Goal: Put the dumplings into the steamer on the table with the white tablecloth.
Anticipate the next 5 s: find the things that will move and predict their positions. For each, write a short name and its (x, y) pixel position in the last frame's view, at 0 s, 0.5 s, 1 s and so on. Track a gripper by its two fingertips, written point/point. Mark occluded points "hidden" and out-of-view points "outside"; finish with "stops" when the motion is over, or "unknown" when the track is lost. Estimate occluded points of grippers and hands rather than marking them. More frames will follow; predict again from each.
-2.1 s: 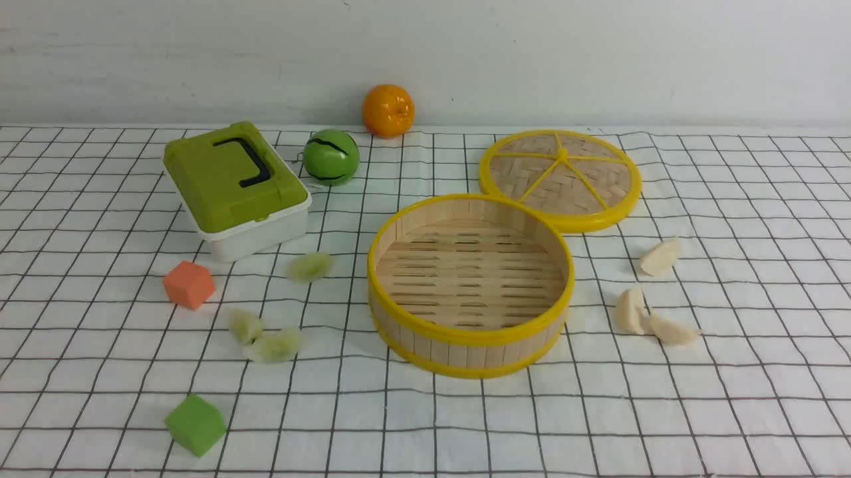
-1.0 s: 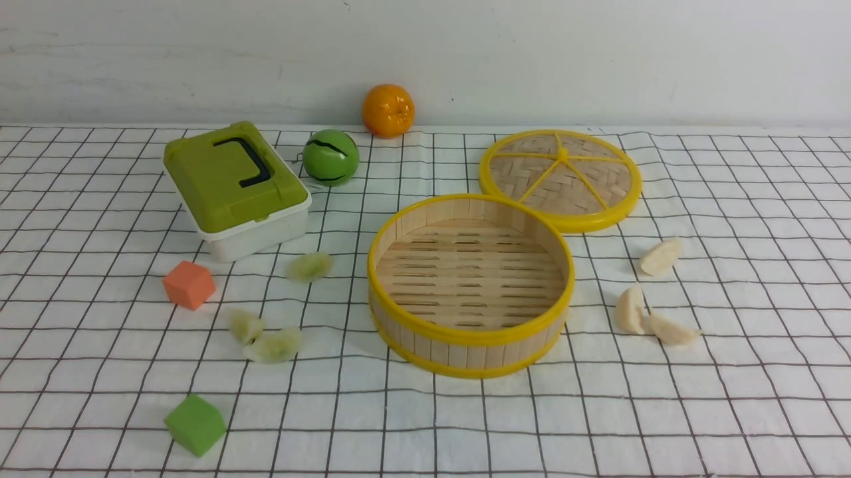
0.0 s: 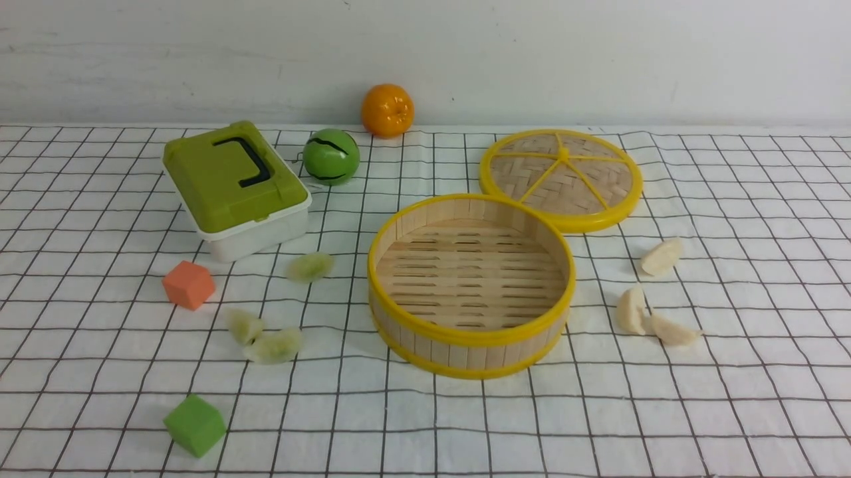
pale green dumpling: (274, 347) (274, 347) (274, 347) (274, 347) (275, 347) (282, 351) (292, 348) (287, 334) (283, 320) (440, 223) (431, 260)
robot's left gripper: outside outside (166, 308)/(166, 308) (253, 296)/(282, 301) (282, 334)/(298, 351) (283, 333)/(287, 334) (287, 273)/(287, 273) (271, 336)/(309, 339) (282, 321)/(306, 323) (439, 216)/(464, 214) (430, 254)/(453, 257)
robot's right gripper: outside outside outside (779, 429)/(781, 428) (749, 433)/(751, 432) (748, 433)/(751, 431) (748, 431)/(752, 429) (748, 427)/(753, 425) stops

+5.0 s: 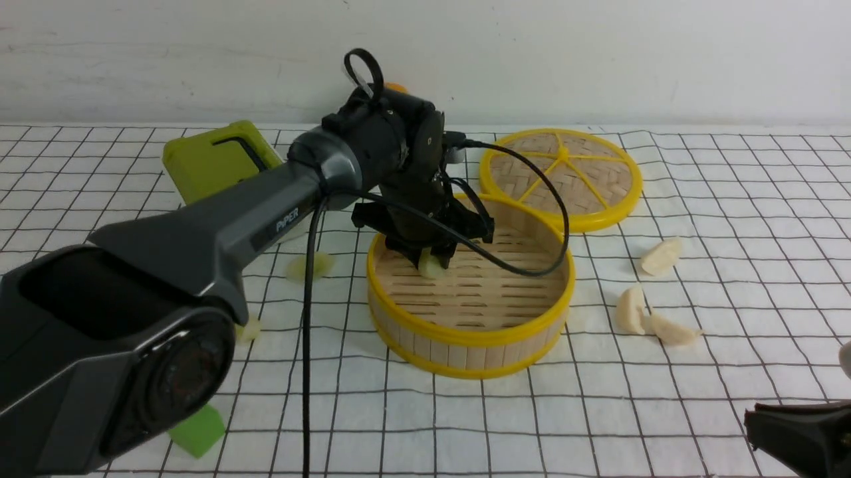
pale green dumpling: (310, 267) (310, 267) (310, 267) (308, 268) (358, 261) (422, 252) (472, 248) (465, 263) stops
robot's left gripper: (430, 254)/(453, 257) (352, 127)/(398, 138) (284, 218)/(319, 227) (303, 253)/(331, 268) (300, 254)/(319, 260) (459, 181)/(480, 172) (472, 243)/(494, 238) (456, 251)/(497, 242) (405, 100)/(455, 99) (176, 215)/(220, 210) (195, 322)/(228, 303)
robot's right gripper: (749, 426)/(756, 422) (748, 426)/(757, 422) (747, 429)/(757, 424) (745, 441)/(756, 435) (747, 444)/(758, 438) (748, 432)/(761, 426) (747, 435)/(761, 428) (744, 446)/(758, 438) (741, 446)/(757, 437) (741, 446)/(757, 437) (743, 429)/(761, 421)

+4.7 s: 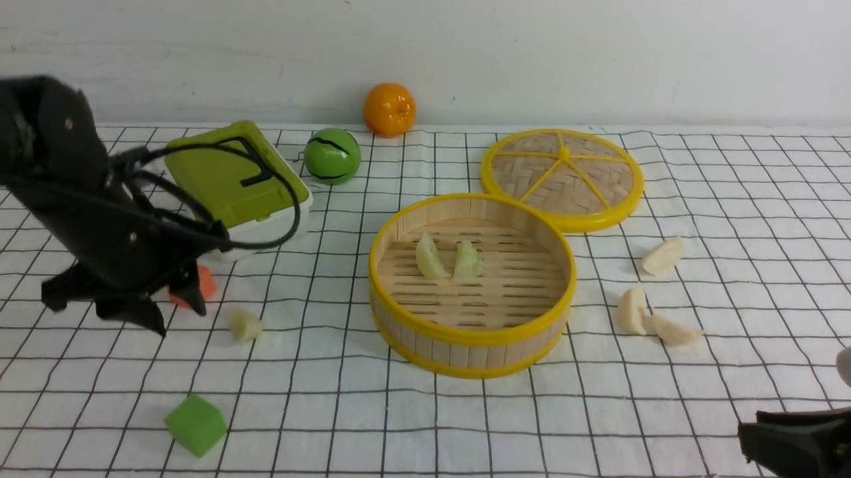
pale green dumpling: (245, 325) (245, 325) (241, 331) (332, 287) (422, 243) (477, 246) (499, 265) (505, 261) stops
robot's left gripper: (167, 314)/(205, 300) (208, 330)/(240, 312) (228, 330)/(261, 318) (229, 338)/(259, 331) (373, 219)/(402, 212) (493, 242)/(522, 244) (496, 262)/(526, 264) (481, 159)/(511, 161) (259, 36)/(259, 36) (52, 410)/(52, 410) (25, 476)/(26, 476)
robot's right gripper: (742, 439)/(759, 431) (743, 428)/(761, 420) (742, 428)/(760, 420) (740, 428)/(760, 419) (740, 425)/(761, 416) (740, 427)/(760, 418) (739, 429)/(760, 419) (733, 434)/(756, 425) (697, 398)/(723, 391) (636, 294)/(670, 288) (666, 341)/(697, 329)

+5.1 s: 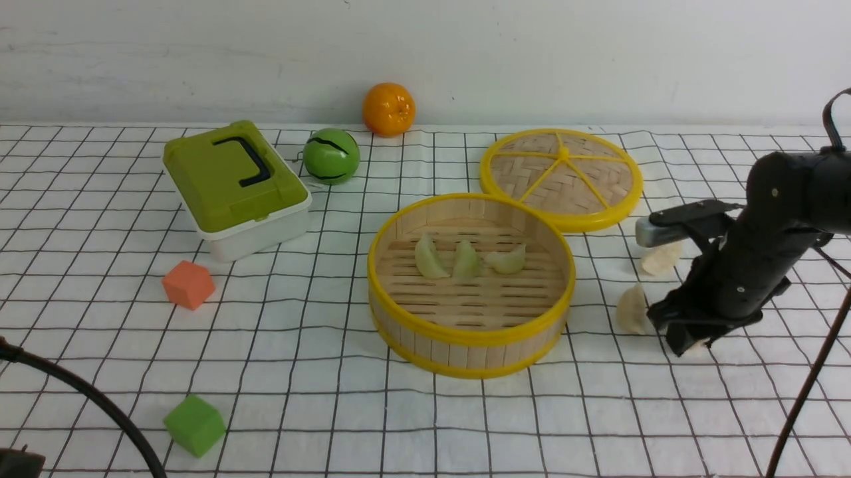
white dumpling: (686, 336) (675, 279) hidden hidden hidden (441, 295) stops
white dumpling: (630, 311) (630, 311) (630, 311) (630, 311) (630, 311) (630, 311) (626, 310) (628, 310) (632, 306) (618, 304) (538, 285)
robot's left gripper: (27, 467)/(27, 467) (72, 413)/(72, 413) (103, 415)/(103, 415) (102, 414)/(103, 414) (106, 414)/(108, 414) (118, 408)/(120, 408) stops
robot's right gripper: (668, 346)/(695, 338) (654, 288)/(679, 284) (440, 278)/(465, 275) (426, 298)/(451, 298) (421, 284)/(464, 285) (620, 251)/(660, 249) (602, 307)/(634, 306) (625, 314)/(634, 314) (637, 286)/(645, 285) (615, 311)/(638, 309) (572, 235)/(596, 233)

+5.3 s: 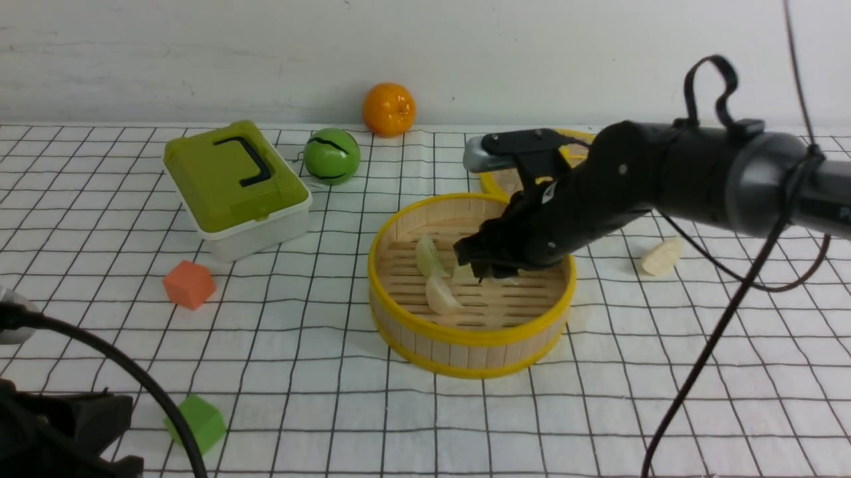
white dumpling: (489, 274) (485, 278) (481, 283) stops
white dumpling: (660, 258) (660, 258) (660, 258) (660, 258) (657, 258) (632, 244) (564, 224) (513, 281) (518, 292) stops
robot's left gripper: (115, 408)/(126, 410) (116, 409)/(128, 411) (118, 414)/(131, 416) (128, 408)/(142, 411) (137, 418)/(151, 421) (138, 422)/(153, 425) (138, 421)/(153, 424) (141, 419)/(156, 422) (148, 418)/(164, 421) (18, 398)/(18, 398) outside
robot's right gripper: (475, 265)/(497, 261) (461, 291)/(485, 288) (492, 208)/(539, 208) (644, 238)/(684, 245) (642, 250)/(672, 256) (658, 235)/(676, 236) (528, 208)/(547, 209) (513, 277)/(531, 278) (503, 272)/(543, 276) (666, 196)/(671, 194) outside

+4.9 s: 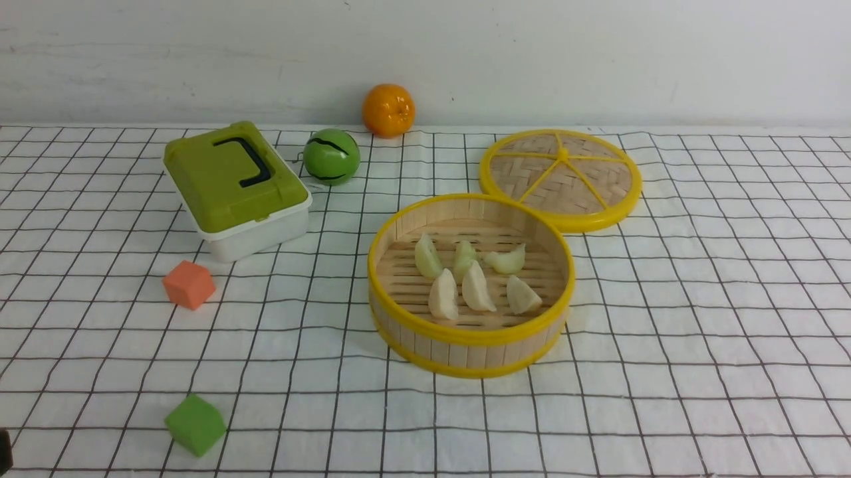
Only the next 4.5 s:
robot's right gripper: outside (735, 416)/(737, 414) outside outside outside outside stops

